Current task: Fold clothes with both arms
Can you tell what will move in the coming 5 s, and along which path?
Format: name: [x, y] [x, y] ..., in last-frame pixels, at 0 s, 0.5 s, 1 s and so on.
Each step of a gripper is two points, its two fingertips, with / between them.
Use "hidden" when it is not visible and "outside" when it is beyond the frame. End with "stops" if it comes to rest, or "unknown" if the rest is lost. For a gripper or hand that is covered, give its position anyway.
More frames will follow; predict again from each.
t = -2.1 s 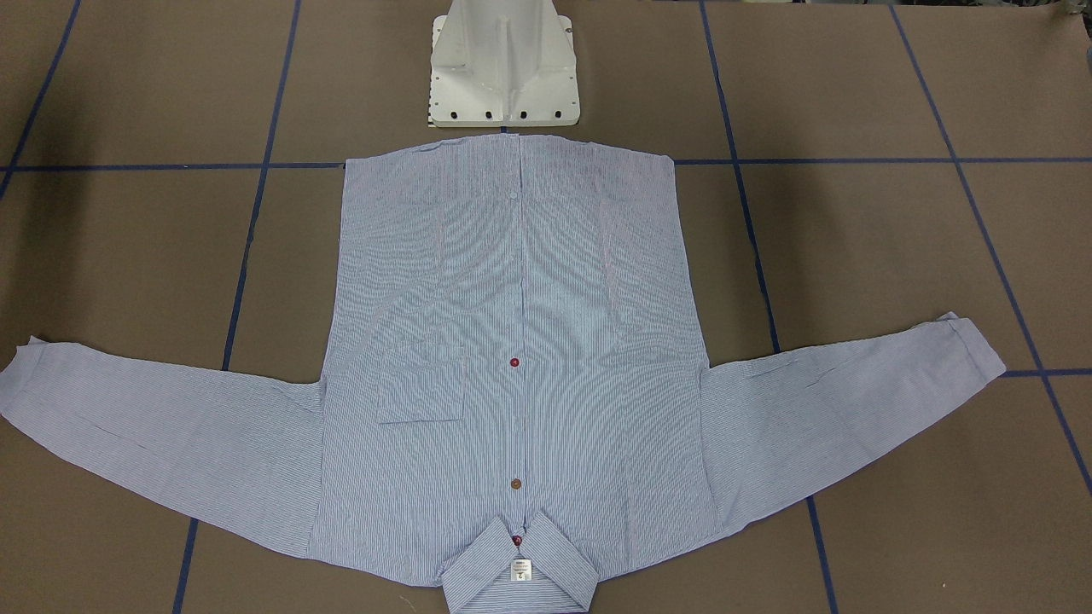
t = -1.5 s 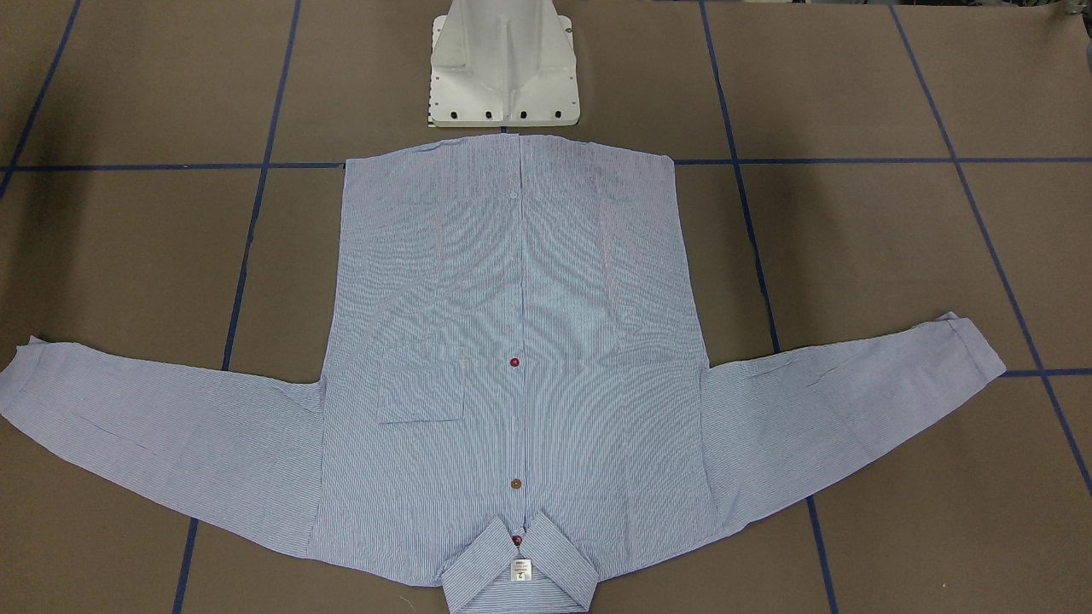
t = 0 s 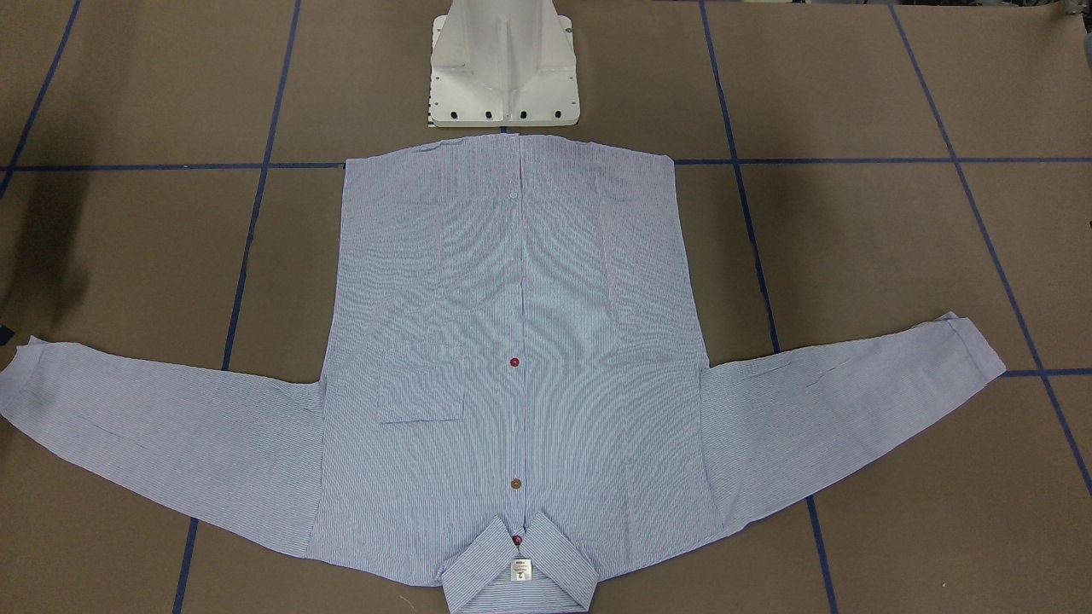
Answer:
light blue striped shirt: [510, 379] [510, 379] [510, 379] [510, 379] [510, 379] [510, 379] [510, 379] [526, 379] [542, 379] [554, 378] [561, 377]
robot's right gripper: [8, 339]/outside [22, 356]/outside [40, 363]/[1, 342] [44, 368]/[9, 345] [42, 367]/[12, 345] [34, 360]/[31, 358] [40, 364]/[40, 363] [118, 395]/[117, 395] [279, 415]/[278, 415] [434, 385]/[433, 385] [529, 381]/[528, 381]

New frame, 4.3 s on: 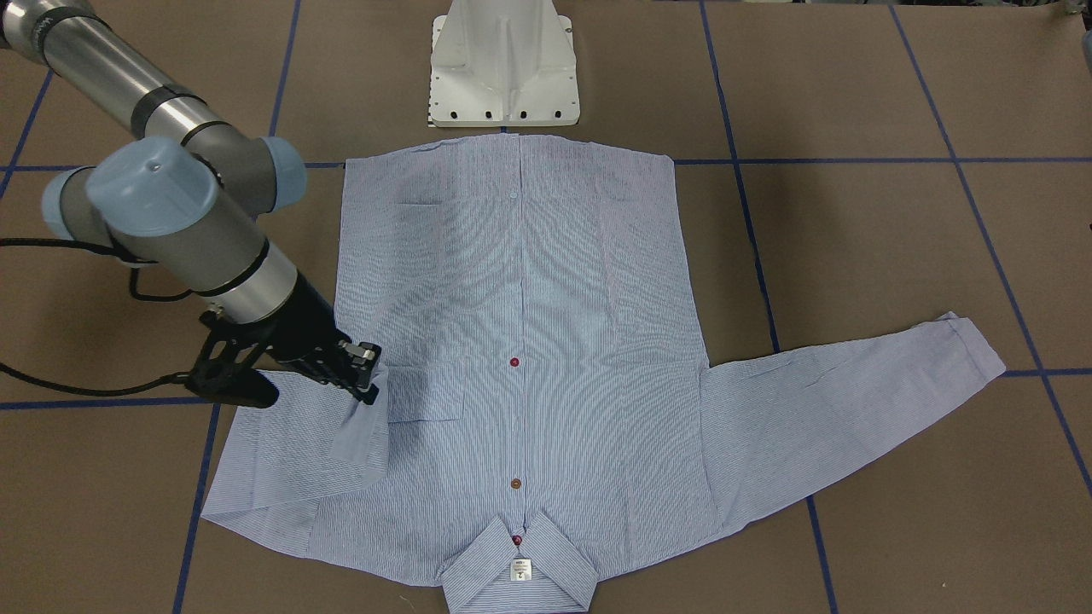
robot's left gripper: outside outside outside outside outside outside outside/[1063, 258] [1090, 327]/[1024, 310] [1088, 357]/[1030, 350] [1053, 355]/[1014, 356] [995, 342]/[963, 342]
robot's right gripper: [366, 401]/[365, 401] [488, 379]/[486, 379] [553, 379]/[552, 379] [578, 370]/[577, 370] [595, 370]/[594, 370] [607, 372]/[601, 372] [644, 355]/[590, 356] [578, 315]/[510, 312] [514, 310]/[447, 306] [507, 304]/[440, 301] [504, 303]/[437, 300]

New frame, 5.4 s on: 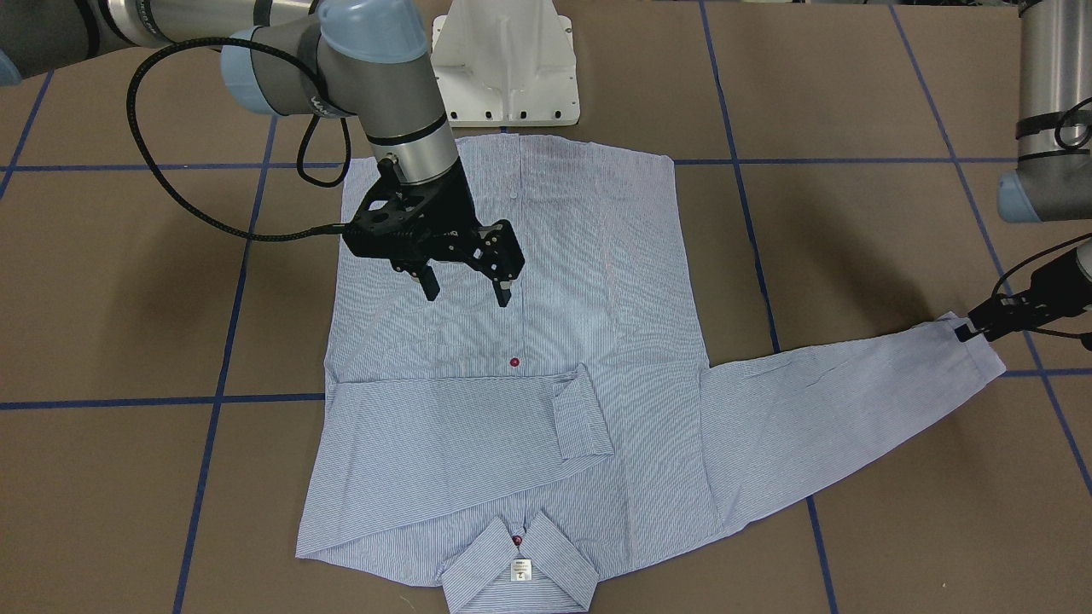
light blue striped shirt: [572, 375] [572, 375] [572, 375] [572, 375] [571, 375] [564, 375] [546, 372] [528, 370] [522, 369] [517, 368] [513, 367]
robot's left gripper: [984, 337]/[957, 337] [984, 332]/[958, 332] [977, 329]/[963, 330] [966, 332]/[966, 332] [956, 331]/[956, 331] [922, 336]/[921, 336] [796, 357]/[796, 357] [583, 346]/[583, 346] [456, 321]/[456, 321] [420, 307]/[420, 307] [406, 299]/[406, 299]
robot's right gripper: [504, 303]/[438, 298] [504, 303]/[439, 298] [504, 302]/[439, 297] [501, 303]/[436, 297] [496, 305]/[432, 298] [482, 303]/[418, 297] [422, 319]/[359, 309] [314, 345]/[253, 333] [211, 352]/[151, 341] [199, 354]/[137, 343] [188, 358]/[127, 347]

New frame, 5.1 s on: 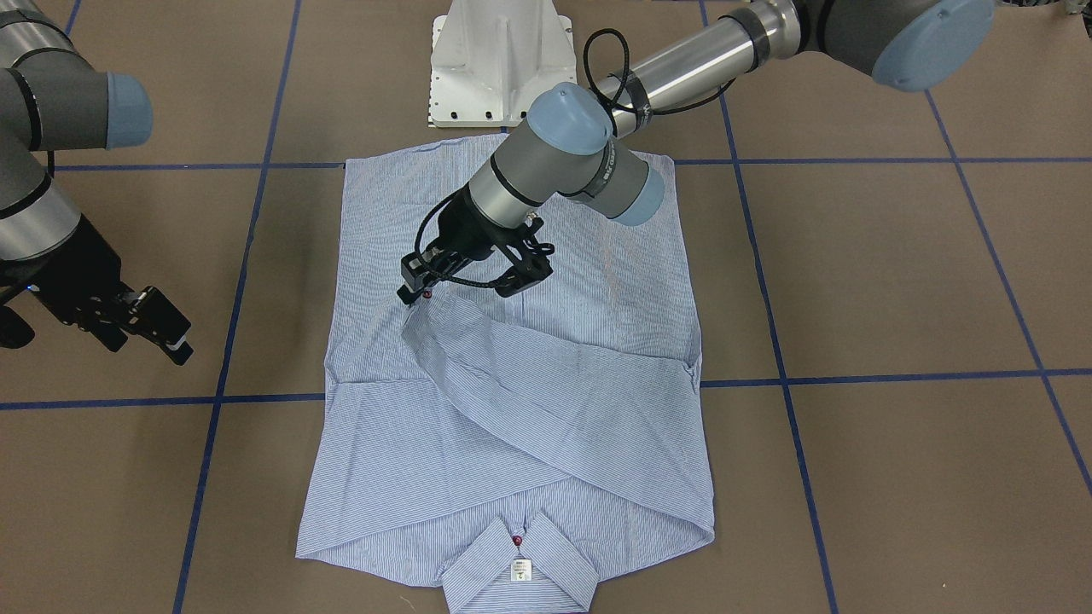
robot's left gripper: [404, 299]/[403, 299] [396, 293]/[396, 293] [388, 289]/[388, 289] [395, 282]/[371, 288] [420, 254]/[377, 261] [494, 225]/[453, 222] [578, 224]/[537, 214] [611, 229]/[570, 219] [613, 232]/[572, 223] stops
robot's right gripper: [186, 359]/[125, 348] [184, 362]/[123, 350] [183, 364]/[123, 351] [184, 364]/[123, 351] [219, 339]/[163, 325] [326, 265]/[283, 249] [366, 196]/[331, 179] [366, 174]/[336, 157] stops

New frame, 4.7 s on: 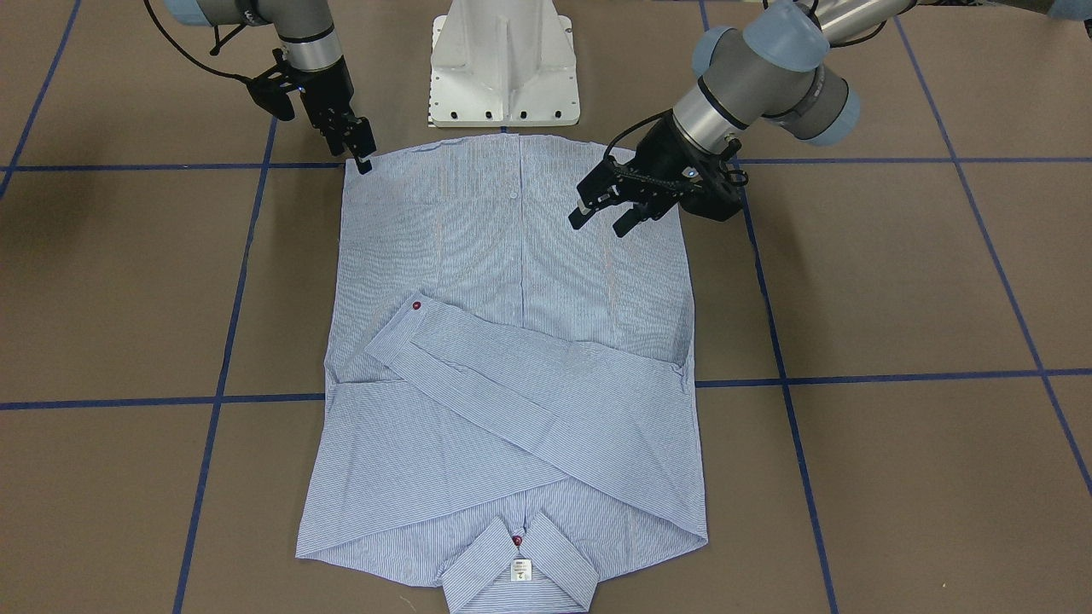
robot's left gripper: [614, 234]/[573, 226] [614, 236]/[574, 228] [614, 235]/[573, 227] [614, 236]/[574, 228] [662, 245]/[625, 243] [693, 223]/[656, 228] [691, 188]/[656, 197] [680, 173]/[648, 184] [680, 167]/[651, 178] [676, 166]/[654, 174] [671, 166]/[656, 172]

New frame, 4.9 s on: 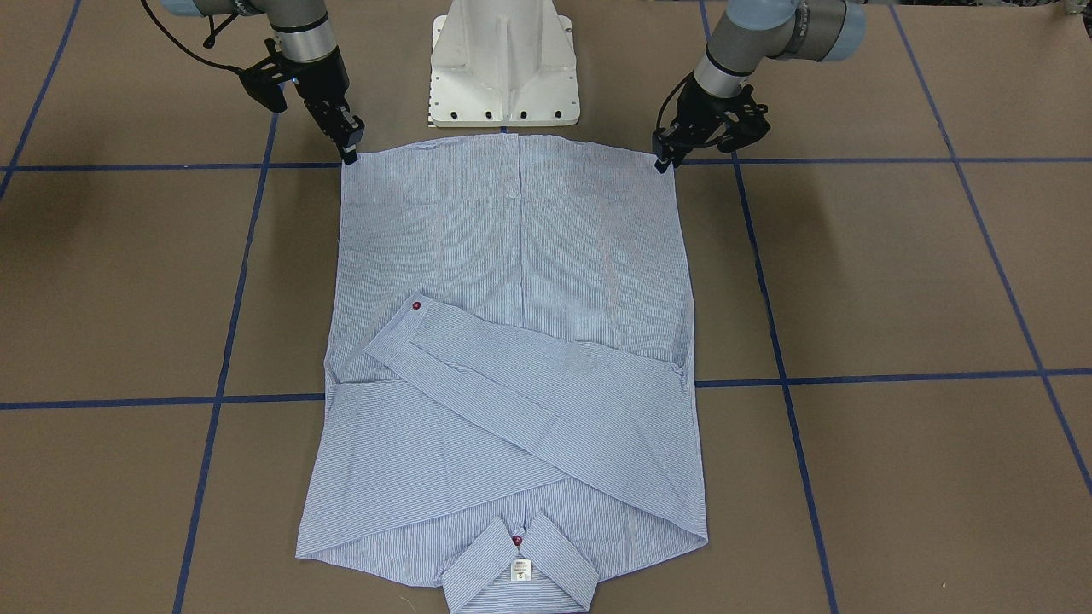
light blue striped shirt: [510, 367] [511, 360] [512, 353] [512, 350] [513, 350] [514, 351] [514, 380] [514, 407] [515, 419] [516, 427] [516, 435]
robot's left gripper: [672, 166]/[656, 172] [664, 162]/[664, 162] [666, 146]/[666, 146] [660, 113]/[660, 113] [655, 135]/[655, 135] [684, 160]/[684, 160] [716, 185]/[716, 186] [718, 246]/[718, 246] [722, 322]/[722, 322] [755, 390]/[755, 390] [758, 439]/[758, 439]
robot's right gripper: [352, 164]/[351, 164] [351, 163]/[351, 163] [349, 147]/[348, 147] [343, 137]/[343, 137] [341, 155]/[341, 155] [334, 169]/[334, 169] [304, 187]/[304, 186] [313, 240]/[312, 240] [306, 292]/[305, 292] [311, 368]/[310, 367] [300, 440]/[300, 439]

